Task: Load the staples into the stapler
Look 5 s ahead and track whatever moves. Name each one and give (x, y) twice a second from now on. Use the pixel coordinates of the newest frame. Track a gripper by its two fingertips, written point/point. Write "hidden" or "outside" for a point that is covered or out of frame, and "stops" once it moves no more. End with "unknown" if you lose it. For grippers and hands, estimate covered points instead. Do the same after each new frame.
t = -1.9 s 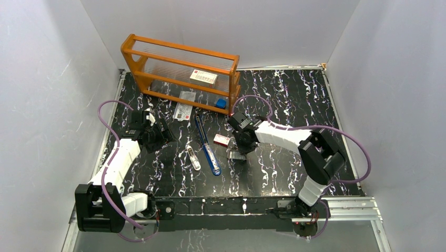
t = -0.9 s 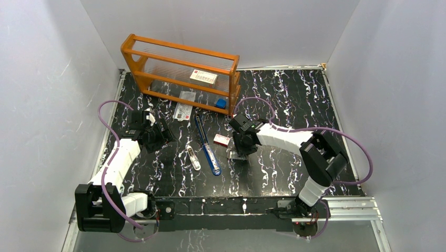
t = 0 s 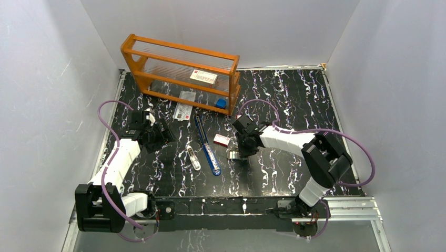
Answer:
robot's right gripper: (240, 156)/(245, 155) (242, 153)/(245, 153) (233, 164)/(236, 164) (233, 174)/(237, 173) (231, 174)/(236, 172) (232, 173)/(235, 173) (230, 165)/(233, 164) (212, 148)/(215, 147) (209, 148)/(212, 147) stops

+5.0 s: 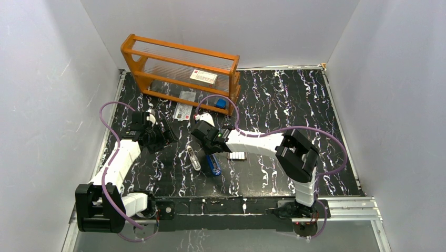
blue stapler: (208, 147) (208, 147) (208, 147) (208, 147) (208, 147) (208, 147) (208, 147) (209, 148) (210, 150) (211, 153) (212, 155)
robot's left gripper: (166, 147)/(179, 140) (166, 147)/(179, 140) (166, 147)/(179, 140) (166, 147)/(179, 140) (166, 147)/(179, 140) (179, 118)/(190, 114) (196, 119)/(201, 117) (203, 125)/(206, 125) (200, 126)/(202, 126) (198, 128)/(201, 130) (199, 132)/(203, 134)
robot's right gripper: (208, 150)/(210, 149) (208, 150)/(211, 149) (209, 151)/(211, 150) (209, 155)/(214, 153) (206, 151)/(215, 148) (219, 153)/(233, 150) (220, 160)/(232, 156) (222, 164)/(234, 160) (222, 165)/(234, 161) (224, 165)/(236, 161) (220, 165)/(230, 160)

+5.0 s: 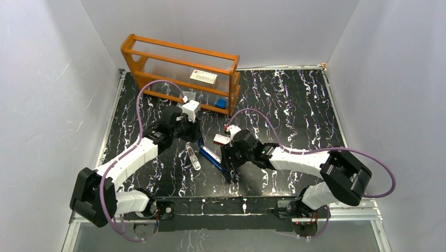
blue stapler: (212, 155) (213, 159) (214, 160) (216, 160) (218, 157) (218, 156) (220, 155) (220, 155) (220, 157) stops
robot's left gripper: (199, 132)/(203, 134) (203, 136)/(207, 139) (204, 138)/(209, 141) (207, 138)/(212, 141) (208, 140)/(213, 143) (209, 140)/(213, 144) (209, 140)/(214, 144) (209, 141)/(214, 144) (210, 141)/(215, 145) (212, 145)/(219, 150) (212, 147)/(222, 153)
robot's right gripper: (220, 165)/(230, 160) (220, 169)/(228, 162) (225, 171)/(234, 163) (230, 173)/(239, 166) (229, 172)/(235, 170) (226, 164)/(234, 164) (225, 152)/(232, 155) (223, 149)/(230, 153) (224, 154)/(226, 155) (226, 158)/(229, 160) (227, 160)/(230, 161)

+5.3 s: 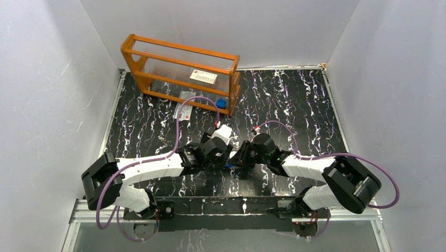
blue stapler: (220, 161) (220, 162) (217, 162) (215, 160) (215, 160) (213, 160) (209, 159) (207, 158) (208, 159) (212, 153) (214, 147)
robot's left gripper: (213, 149)/(225, 156) (216, 150)/(230, 158) (220, 147)/(236, 156) (206, 133)/(223, 134) (193, 145)/(209, 142) (191, 147)/(208, 144) (186, 150)/(203, 146) (180, 149)/(196, 142) (180, 149)/(194, 141) (180, 147)/(194, 140) (185, 148)/(198, 141)
robot's right gripper: (228, 161)/(231, 163) (228, 162)/(231, 164) (228, 164)/(232, 166) (223, 154)/(232, 153) (223, 161)/(229, 160) (219, 162)/(224, 162) (214, 161)/(222, 159) (208, 166)/(220, 160) (204, 167)/(216, 159) (212, 157)/(219, 153) (210, 154)/(222, 145)

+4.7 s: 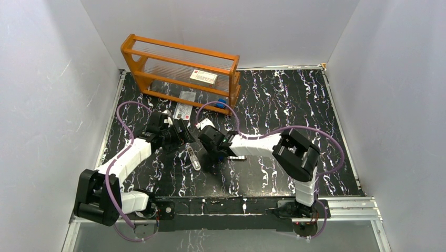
robot's left gripper: (181, 148)/(195, 140) (188, 147)/(201, 140) (190, 150)/(201, 145) (191, 151)/(199, 147) (190, 156)/(198, 151) (188, 152)/(199, 146) (194, 151)/(203, 148) (193, 156)/(201, 152) (185, 154)/(197, 148) (189, 154)/(195, 151) (191, 157)/(196, 154)
robot's right gripper: (213, 153)/(220, 148) (206, 152)/(216, 145) (202, 172)/(210, 166) (202, 173)/(212, 168) (203, 171)/(212, 167) (203, 172)/(213, 167) (205, 173)/(214, 168) (202, 175)/(210, 169) (200, 176)/(207, 167) (200, 171)/(204, 165) (199, 172)/(204, 165)

